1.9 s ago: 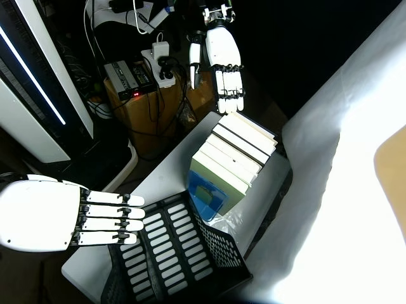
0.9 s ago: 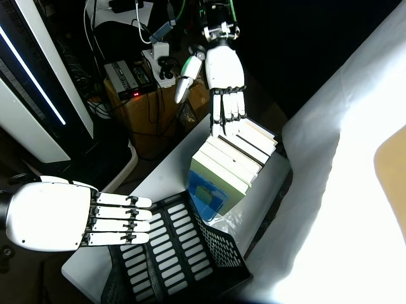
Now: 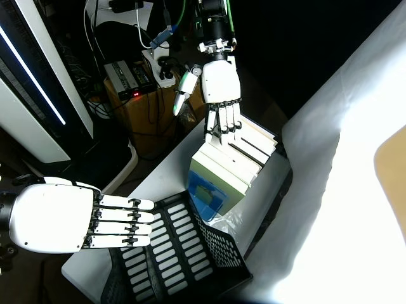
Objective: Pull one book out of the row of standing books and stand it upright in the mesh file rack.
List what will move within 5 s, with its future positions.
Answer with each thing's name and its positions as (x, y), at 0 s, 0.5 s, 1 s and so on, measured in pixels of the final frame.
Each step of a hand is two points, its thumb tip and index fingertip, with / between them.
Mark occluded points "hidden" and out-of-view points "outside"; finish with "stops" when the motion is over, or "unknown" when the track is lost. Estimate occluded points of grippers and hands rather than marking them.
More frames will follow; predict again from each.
cream-covered book: (228, 162) (228, 162) (227, 161) (224, 159) (218, 156) (216, 155) (216, 155) (216, 155) (213, 153) (209, 150) (205, 149)
left robot hand: (108, 198)/(154, 205) (106, 200)/(151, 207) (105, 200)/(149, 209) (103, 202)/(148, 211) (103, 203)/(147, 212) (102, 204)/(146, 213) (100, 204)/(144, 214) (100, 205)/(144, 215) (99, 205)/(143, 216) stops
right robot hand: (176, 114)/(208, 141) (176, 114)/(209, 142) (178, 115)/(212, 143) (173, 112)/(207, 140) (164, 104)/(197, 132) (158, 97)/(188, 123) (159, 95)/(190, 123) (167, 102)/(201, 129) (166, 104)/(200, 132) (159, 99)/(190, 127) (154, 95)/(184, 123)

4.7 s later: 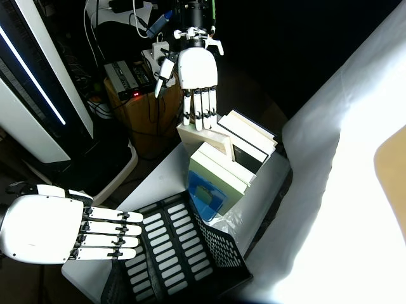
left robot hand: (98, 206)/(143, 217) (97, 207)/(141, 219) (96, 208)/(140, 220) (95, 208)/(140, 221) (95, 208)/(139, 221) (94, 209)/(138, 221) (93, 210)/(137, 223) (97, 203)/(140, 213) (111, 184)/(151, 187) (129, 167)/(163, 161) (162, 156)/(183, 140)
right robot hand: (157, 97)/(186, 125) (153, 94)/(182, 122) (149, 92)/(179, 120) (148, 90)/(177, 119) (147, 89)/(175, 118) (145, 89)/(173, 118) (145, 87)/(172, 116) (153, 82)/(181, 111) (169, 73)/(204, 103) (190, 65)/(230, 92) (223, 59)/(265, 74)

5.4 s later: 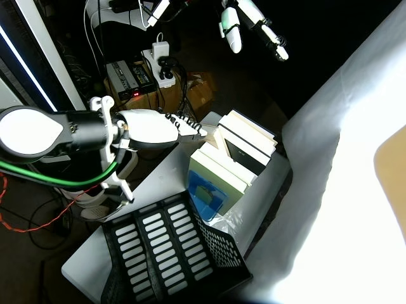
left robot hand: (176, 146)/(195, 125) (179, 136)/(204, 114) (182, 135)/(209, 113) (182, 140)/(210, 119) (181, 140)/(210, 118) (181, 134)/(210, 111) (181, 132)/(209, 109) (180, 136)/(208, 113) (179, 139)/(207, 117) (176, 140)/(193, 127) (175, 140)/(189, 130)
right robot hand: (237, 52)/(280, 59) (239, 48)/(282, 52) (243, 49)/(285, 50) (243, 53)/(285, 55) (242, 55)/(284, 57) (243, 53)/(284, 56) (243, 51)/(284, 55) (244, 51)/(285, 54) (245, 51)/(285, 53) (245, 49)/(286, 50) (245, 46)/(286, 47)

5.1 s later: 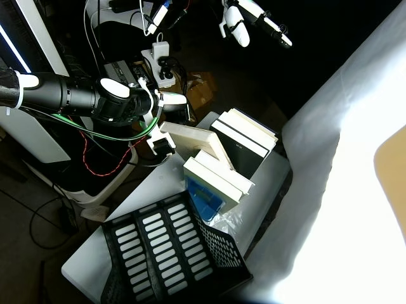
cream-covered book: (197, 150) (197, 151) (204, 150) (205, 150) (206, 149) (207, 149) (206, 150) (205, 150) (207, 150) (210, 149) (214, 147)
left robot hand: (175, 139)/(188, 130) (175, 141)/(189, 130) (174, 143)/(197, 126) (176, 143)/(202, 125) (180, 143)/(206, 124) (183, 143)/(209, 123) (185, 143)/(207, 128) (187, 143)/(204, 132) (189, 142)/(205, 132) (192, 139)/(207, 130) (194, 137)/(210, 128)
right robot hand: (245, 46)/(286, 47) (246, 46)/(285, 49) (245, 46)/(278, 51) (246, 46)/(279, 50) (247, 46)/(283, 48) stops

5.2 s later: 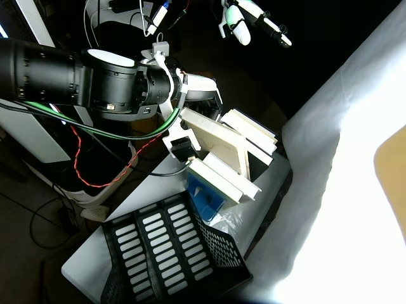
cream-covered book: (215, 147) (223, 147) (240, 153) (257, 170) (249, 192) (228, 224) (204, 248) (180, 269) (170, 273) (173, 275) (183, 270)
left robot hand: (195, 136)/(211, 127) (204, 132)/(221, 123) (216, 137)/(236, 128) (229, 151)/(254, 145) (222, 162)/(251, 155) (200, 184)/(233, 176) (178, 211)/(214, 204) (157, 232)/(195, 228) (152, 239)/(185, 239) (158, 244)/(188, 246) (170, 241)/(197, 244)
right robot hand: (246, 44)/(285, 47) (246, 44)/(285, 47) (246, 45)/(285, 48) (245, 46)/(285, 49) (245, 46)/(286, 50) (246, 46)/(285, 51) (246, 48)/(285, 52) (245, 49)/(284, 54) stops

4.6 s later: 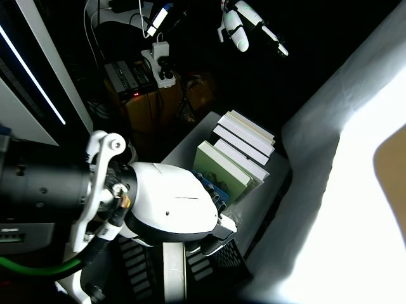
cream-covered book: (174, 275) (186, 269) (189, 275) (185, 277) (182, 275) (181, 273) (179, 270) (178, 269) (177, 268) (175, 267) (174, 265)
black mesh file rack: (173, 256) (173, 256) (182, 263) (187, 268) (187, 269) (187, 269) (187, 269) (186, 268) stops
left robot hand: (160, 244)/(190, 248) (173, 241)/(199, 243) (178, 247)/(204, 251) (174, 250)/(201, 255) (173, 248)/(199, 253) (173, 244)/(198, 252) (173, 241)/(192, 252) (171, 240)/(191, 251) (170, 239)/(189, 251) (169, 238)/(188, 249) (167, 236)/(186, 248)

